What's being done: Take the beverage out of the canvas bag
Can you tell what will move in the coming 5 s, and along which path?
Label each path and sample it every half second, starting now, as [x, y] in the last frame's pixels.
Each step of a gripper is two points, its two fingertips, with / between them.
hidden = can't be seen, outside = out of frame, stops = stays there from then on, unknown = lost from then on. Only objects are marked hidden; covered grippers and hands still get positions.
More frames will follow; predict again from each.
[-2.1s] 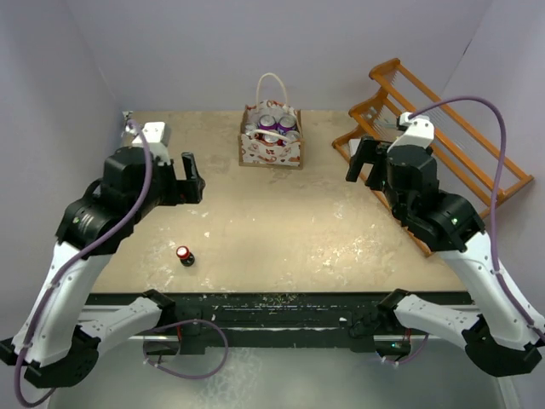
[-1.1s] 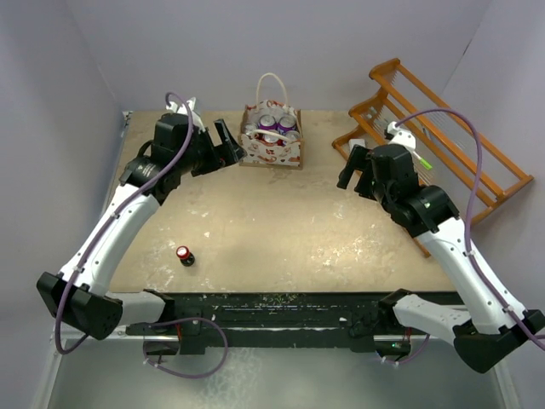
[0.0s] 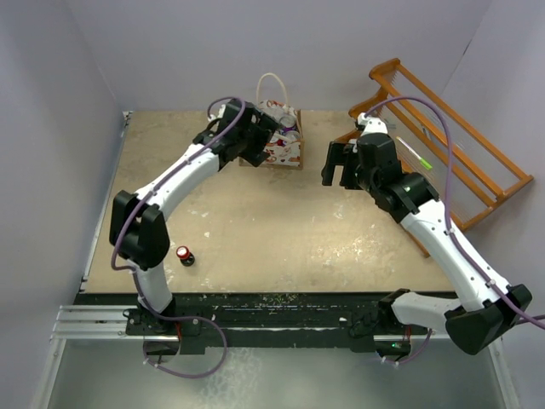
canvas bag with rope handles: [271, 136] [271, 136] [271, 136] [269, 157] [260, 187] [249, 210] [247, 215] stops
red cola can: hidden hidden hidden [247, 158] [237, 181] [227, 201] [224, 205] stops
purple soda can: hidden [267, 125] [267, 125] [265, 146] [258, 175] [249, 196] [246, 202] stops
red cola can: [271, 141] [271, 141] [271, 141] [265, 163] [255, 195] [244, 217] [241, 222] stops
purple soda can: [287, 126] [287, 126] [287, 126] [284, 149] [276, 181] [267, 205] [264, 210] stops
purple soda can: [290, 140] [290, 140] [290, 140] [285, 165] [274, 199] [262, 223] [259, 229] stops
robot's left gripper: [268, 151]/[282, 126] [273, 130]/[275, 126] [273, 142]/[273, 141] [262, 166]/[263, 165] [241, 204]/[242, 203] [223, 230]/[224, 230] [220, 242]/[221, 241] [219, 247]/[220, 246] [217, 249]/[218, 248] [215, 247]/[216, 247] [213, 246]/[215, 246]
robot's right gripper: [324, 171]/[357, 173] [332, 172]/[366, 173] [333, 175]/[367, 176] [330, 178]/[364, 179] [319, 181]/[350, 180] [294, 192]/[320, 185] [246, 207]/[268, 190] [221, 200]/[241, 182] [219, 207]/[233, 190] [216, 209]/[229, 191] [217, 213]/[231, 193]

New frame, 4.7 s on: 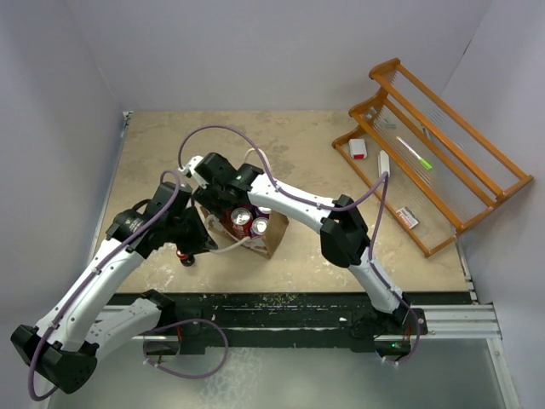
red cola can: [224, 205] [224, 208] [223, 209] [223, 206] [225, 194] [241, 182] [278, 205] [325, 204] [325, 186] [321, 176] [321, 175]
robot's right gripper: [217, 211]/[230, 192] [217, 213]/[231, 193] [218, 212]/[230, 195] [216, 208]/[231, 194] [218, 184]/[238, 175] [237, 172]/[258, 168] [275, 194]/[297, 193] [323, 193]/[347, 195] [319, 178]/[340, 179] [314, 169]/[334, 170] [309, 168]/[337, 168]

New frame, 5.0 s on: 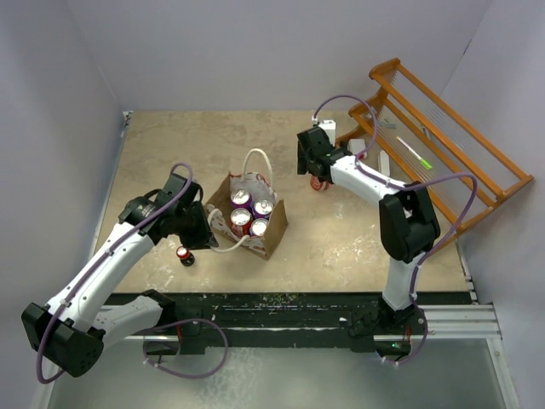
purple soda can: [241, 203] [241, 203] [241, 203] [241, 203] [241, 203] [241, 203] [241, 203] [241, 202] [238, 198] [236, 193] [257, 193]
robot's right gripper: [309, 167]/[337, 168] [316, 180]/[346, 182] [301, 212]/[328, 216] [227, 190]/[257, 184] [228, 199]/[257, 188] [230, 201]/[257, 190] [232, 205]/[258, 193] [232, 203]/[254, 193] [232, 202]/[251, 192] [223, 178]/[245, 171] [247, 179]/[268, 178]

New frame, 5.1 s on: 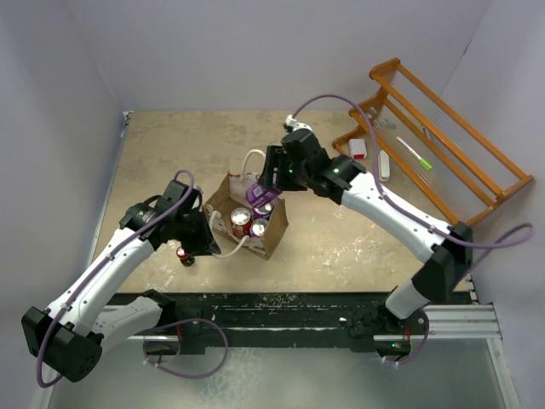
purple soda can: [262, 193] [290, 192] [318, 201] [324, 201] [324, 196] stops
robot's right gripper: [260, 181]/[281, 182] [296, 180]/[318, 183] [314, 190]/[337, 194] [322, 188]/[343, 190] [318, 184]/[339, 184] [316, 184]/[336, 184] [309, 182]/[336, 182] [310, 181]/[340, 181] [318, 184]/[350, 187] [309, 193]/[338, 198] [241, 204]/[269, 196]

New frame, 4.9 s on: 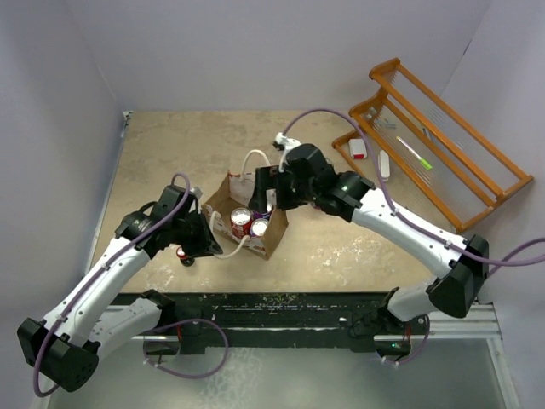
red cola can: [241, 222] [241, 222] [241, 222] [241, 223] [241, 224] [241, 224] [240, 225] [240, 226] [239, 223] [245, 211] [251, 210]
robot's right gripper: [251, 205]/[278, 199] [230, 213]/[254, 197] [236, 228]/[253, 205] [231, 230]/[245, 209] [235, 236]/[249, 214] [233, 237]/[246, 216] [234, 235]/[245, 217] [231, 235]/[244, 218] [230, 224]/[246, 211] [236, 208]/[255, 201] [243, 207]/[262, 203]

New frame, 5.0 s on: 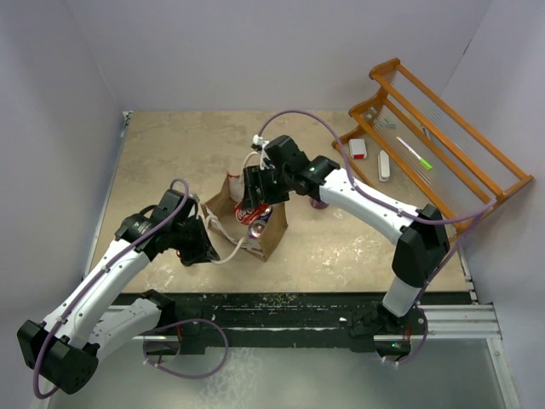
red cola can: [251, 210] [286, 194] [328, 221] [334, 226] [329, 219] stops
robot's right gripper: [244, 206]/[262, 202] [278, 189]/[295, 191] [320, 217]/[342, 222] [324, 220]/[345, 223] [317, 214]/[338, 215] [312, 204]/[341, 206] [312, 229]/[339, 235] [270, 196]/[296, 198] [227, 223]/[257, 215] [225, 212]/[256, 202] [237, 214]/[268, 203]

